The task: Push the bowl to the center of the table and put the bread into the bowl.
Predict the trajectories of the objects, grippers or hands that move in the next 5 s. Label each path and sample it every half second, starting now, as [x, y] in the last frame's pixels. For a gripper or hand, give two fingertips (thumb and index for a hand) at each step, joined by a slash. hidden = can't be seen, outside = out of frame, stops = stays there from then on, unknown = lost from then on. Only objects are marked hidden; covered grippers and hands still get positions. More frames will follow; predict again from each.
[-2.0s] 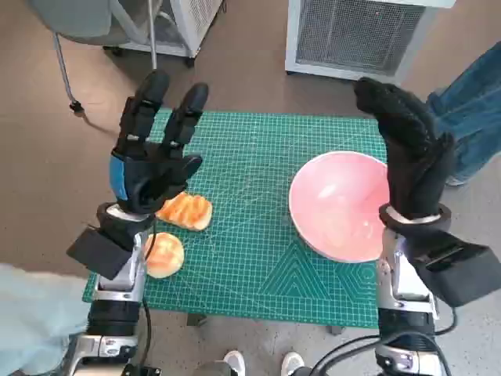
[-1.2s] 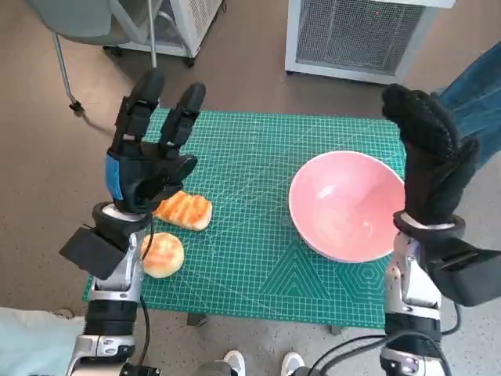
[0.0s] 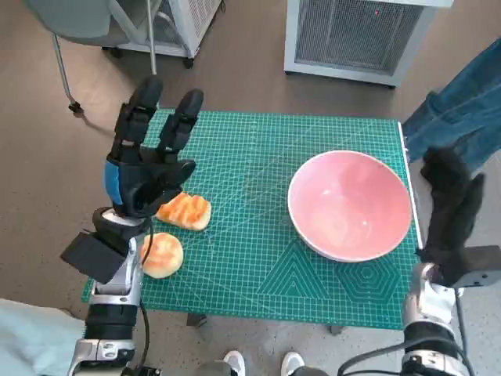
pink bowl: [351, 206] [340, 207] [308, 205] [291, 202] [283, 199] [276, 196] stops
left gripper: [193, 164]/[199, 92] [190, 164]/[194, 92] [187, 166]/[191, 95] [184, 167]/[188, 97] [181, 168]/[185, 98] [178, 170]/[182, 100] [163, 174]/[170, 107] [154, 187]/[168, 120] [165, 211]/[191, 151] [174, 215]/[203, 161] [179, 219]/[207, 168]
hand on the right: [480, 175]/[431, 153] [422, 186]/[394, 175] [396, 163]/[365, 154] [389, 144]/[352, 133] [395, 128]/[350, 111] [402, 113]/[349, 90] [423, 139]/[352, 91] [427, 157]/[346, 101] [418, 160]/[339, 106] [416, 163]/[337, 109] [419, 165]/[339, 109]

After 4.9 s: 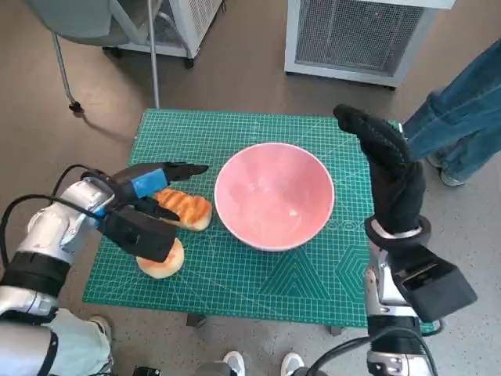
long ridged bread: [182, 208] [182, 208] [181, 205] [180, 191] [179, 174] [179, 157] [196, 112] [251, 130] [280, 175] [272, 182] [265, 190]
left gripper: [179, 219]/[207, 168] [177, 221]/[203, 171] [175, 219]/[199, 175] [174, 207]/[196, 166] [173, 192]/[194, 150] [172, 176]/[191, 135] [184, 136]/[216, 88] [236, 152]/[280, 108] [266, 193]/[308, 159] [258, 203]/[299, 154] [250, 214]/[290, 148]
hand on the right: [419, 164]/[339, 109] [421, 166]/[342, 112] [423, 167]/[344, 112] [425, 167]/[345, 112] [426, 167]/[346, 112] [428, 168]/[347, 112] [429, 167]/[348, 112] [434, 167]/[351, 114] stops

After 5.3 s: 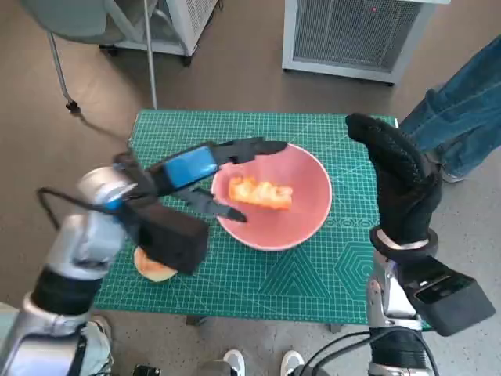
long ridged bread: [261, 193] [273, 206] [279, 203] stops
round bread bun: [160, 255] [160, 255] [160, 255] [160, 255] [160, 255] [163, 253] [161, 248] [186, 222] [218, 191] [250, 160] [256, 181]
left gripper: [246, 219]/[286, 145] [177, 240]/[213, 152] [136, 264]/[170, 179] [142, 279]/[173, 198] [159, 283]/[185, 215] [162, 279]/[188, 223] [160, 274]/[187, 227] [184, 249]/[213, 205] [216, 220]/[244, 176] [248, 191]/[276, 146] [255, 200]/[285, 143]

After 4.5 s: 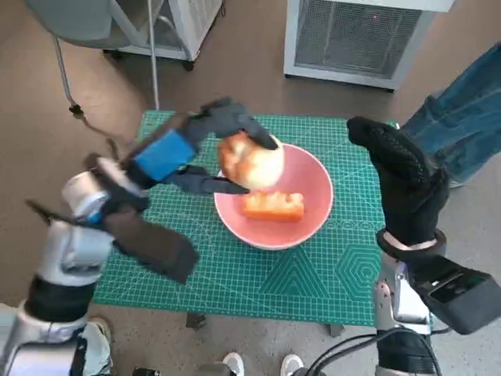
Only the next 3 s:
round bread bun: [250, 160] [256, 181] [261, 202] [267, 222] stops
left gripper: [248, 191]/[276, 146] [255, 200]/[285, 143] [262, 209]/[295, 139] [269, 218]/[304, 136] [224, 192]/[254, 103] [178, 166]/[205, 71] [142, 146]/[165, 45]
hand on the right: [443, 172]/[353, 121] [444, 173]/[355, 122] [446, 174]/[357, 123] [447, 175]/[359, 124] [450, 157]/[357, 102] [454, 140]/[355, 81] [456, 126]/[354, 63]

